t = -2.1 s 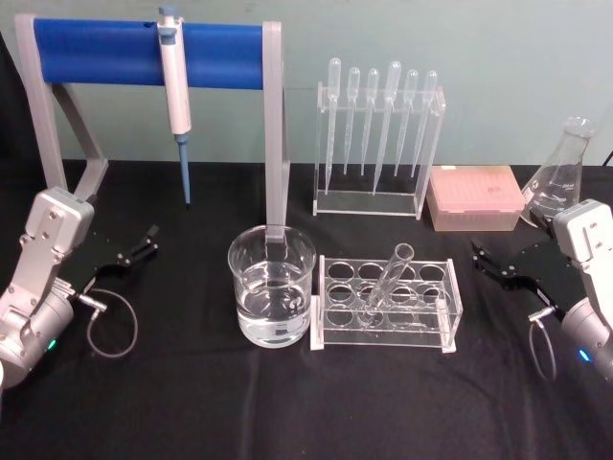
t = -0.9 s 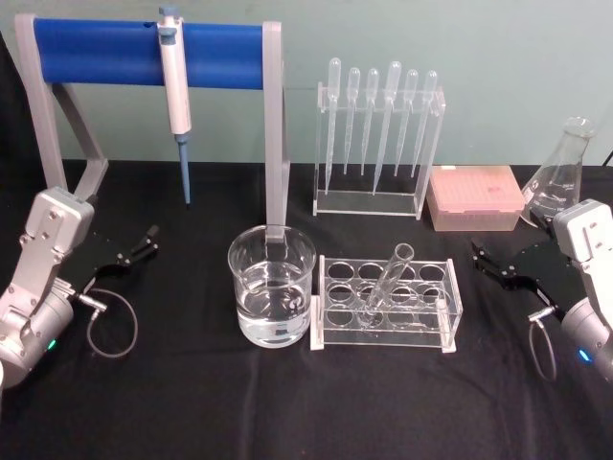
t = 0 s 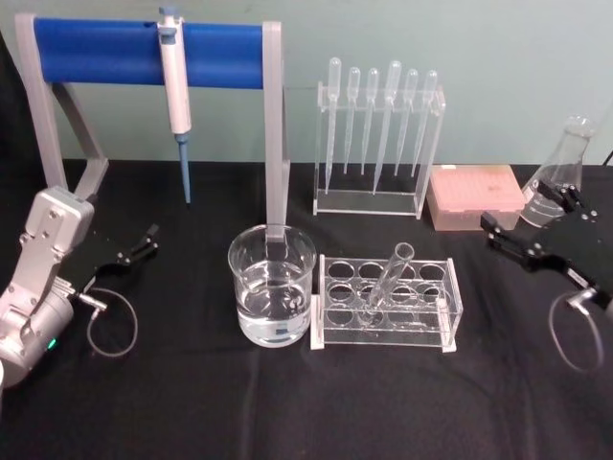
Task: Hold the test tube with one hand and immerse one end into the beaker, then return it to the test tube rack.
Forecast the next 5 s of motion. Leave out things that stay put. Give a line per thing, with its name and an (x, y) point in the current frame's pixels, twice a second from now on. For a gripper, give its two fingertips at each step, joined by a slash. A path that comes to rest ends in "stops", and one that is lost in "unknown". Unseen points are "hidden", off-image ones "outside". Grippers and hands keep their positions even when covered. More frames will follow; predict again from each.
clear glass test tube: (386, 286) (386, 286) (386, 286) (386, 286) (386, 286) (386, 286) (386, 286) (386, 283) (386, 279) (388, 263) (391, 238)
robot's right gripper: (485, 223)/(540, 190) (485, 297)/(519, 244) (433, 321)/(453, 266) (396, 316)/(415, 260) (380, 308)/(399, 251) (373, 303)/(393, 247) (375, 294)/(389, 254) (382, 281)/(388, 266) (383, 280)/(388, 265) (386, 252)/(392, 237) (387, 224)/(393, 209)

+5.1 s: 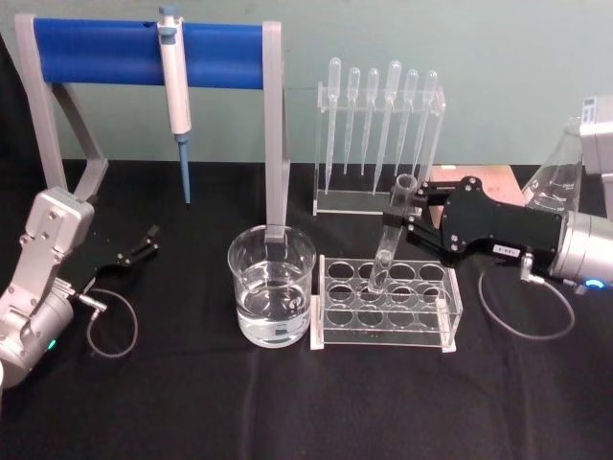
clear glass test tube: (392, 233) (388, 211) (371, 186) (343, 172) (332, 170) (335, 170) stops
robot's right gripper: (388, 219)/(393, 203) (382, 194)/(388, 179) (365, 167)/(372, 152) (331, 147)/(338, 132) (325, 147)/(331, 132) (330, 146)/(337, 131) stops

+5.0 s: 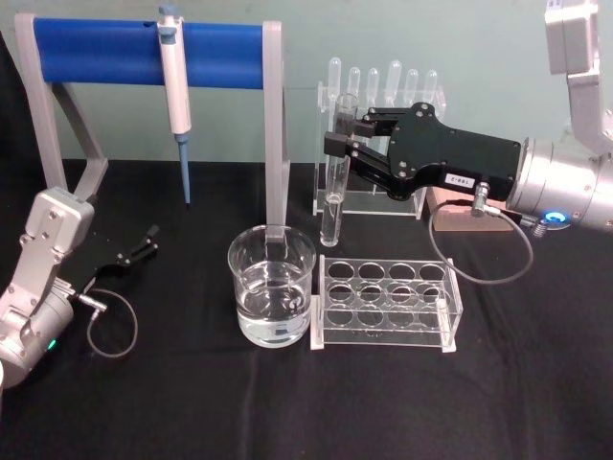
clear glass test tube: (338, 170) (335, 169) (302, 169) (282, 188) (278, 215) (280, 239) (282, 256) (284, 262) stops
robot's right gripper: (330, 146)/(337, 131) (328, 145)/(334, 130) (292, 143)/(299, 127) (271, 165)/(277, 150) (269, 196)/(275, 181) (266, 225)/(272, 210) (270, 241)/(276, 227) (273, 248)/(279, 234) stops

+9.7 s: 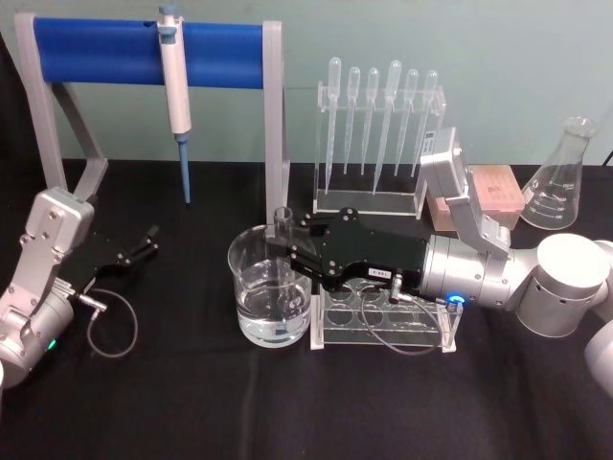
clear glass test tube: (285, 263) (285, 263) (285, 263) (277, 243) (268, 223) (280, 195) (319, 172) (358, 179) (369, 205) (379, 232) (386, 251)
robot's right gripper: (274, 249)/(280, 234) (274, 249)/(280, 234) (274, 248)/(280, 234) (274, 249)/(280, 234) (254, 216)/(260, 201) (265, 172)/(271, 157) (307, 140)/(313, 124) (371, 166)/(377, 150) (390, 207)/(395, 191) (383, 226)/(388, 211) (380, 236)/(385, 221)

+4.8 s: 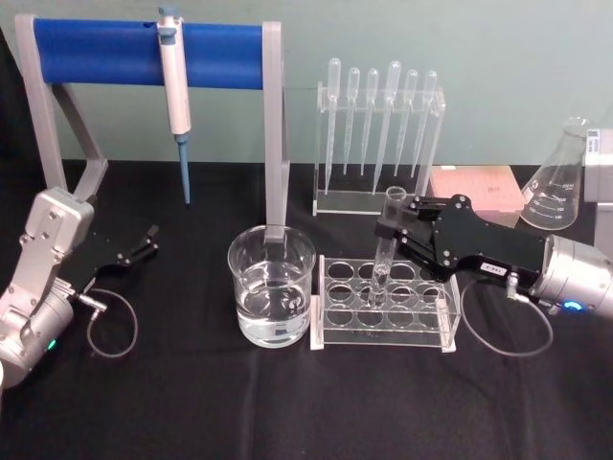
clear glass test tube: (386, 247) (386, 257) (386, 266) (386, 276) (382, 281) (386, 283) stops
robot's right gripper: (380, 228)/(385, 214) (382, 244)/(387, 230) (383, 255)/(388, 240) (384, 258)/(390, 244) (381, 265)/(387, 251) (380, 267)/(386, 252) (373, 278)/(389, 239) (384, 264)/(412, 204) (429, 199)/(469, 150) (459, 197)/(516, 174) (473, 217)/(532, 198)

